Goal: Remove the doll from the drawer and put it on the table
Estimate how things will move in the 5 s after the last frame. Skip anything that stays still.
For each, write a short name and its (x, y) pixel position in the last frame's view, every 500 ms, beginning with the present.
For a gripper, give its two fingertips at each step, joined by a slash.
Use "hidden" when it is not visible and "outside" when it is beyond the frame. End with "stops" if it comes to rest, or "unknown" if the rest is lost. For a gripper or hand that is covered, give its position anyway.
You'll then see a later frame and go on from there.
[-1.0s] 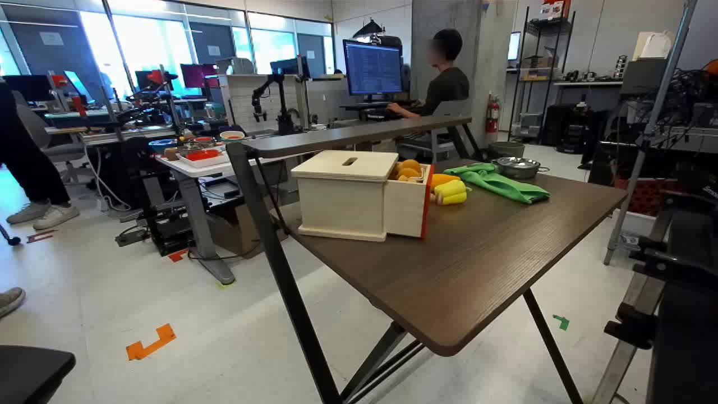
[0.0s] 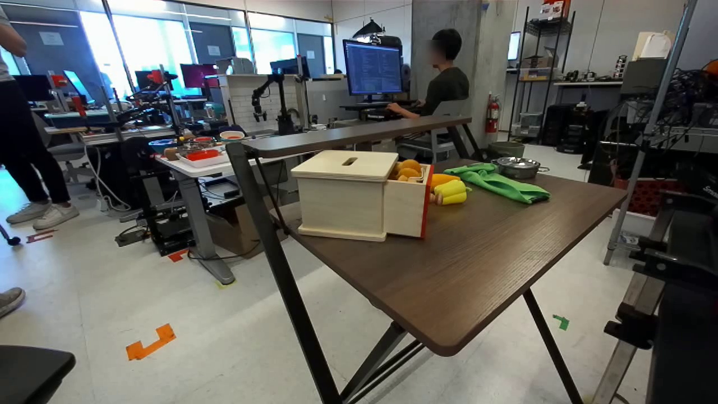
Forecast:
orange-brown plush doll: (408, 174) (408, 174) (408, 174) (408, 174) (408, 174) (409, 174) (409, 175) (409, 175) (426, 154) (447, 129) (493, 150)
gripper: outside (509, 59)/(483, 57) (483, 115)/(460, 123) (456, 133)/(432, 144) (438, 145)/(414, 158) (426, 154)/(404, 166) (413, 166)/(405, 171) (412, 167)/(412, 167) (415, 147)/(414, 147) (443, 110)/(442, 110) (506, 142)/(506, 142)

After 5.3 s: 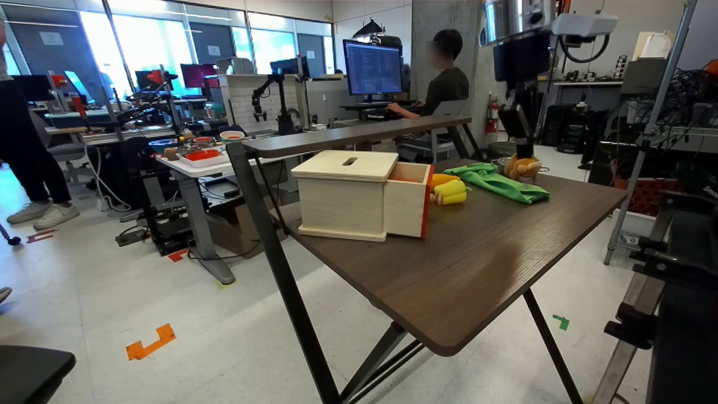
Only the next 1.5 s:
orange-brown plush doll: (522, 168) (528, 181) (535, 193) (541, 203)
gripper: (525, 156)/(525, 156) (539, 184)/(538, 184) (545, 189)/(539, 194) (537, 163)/(519, 174)

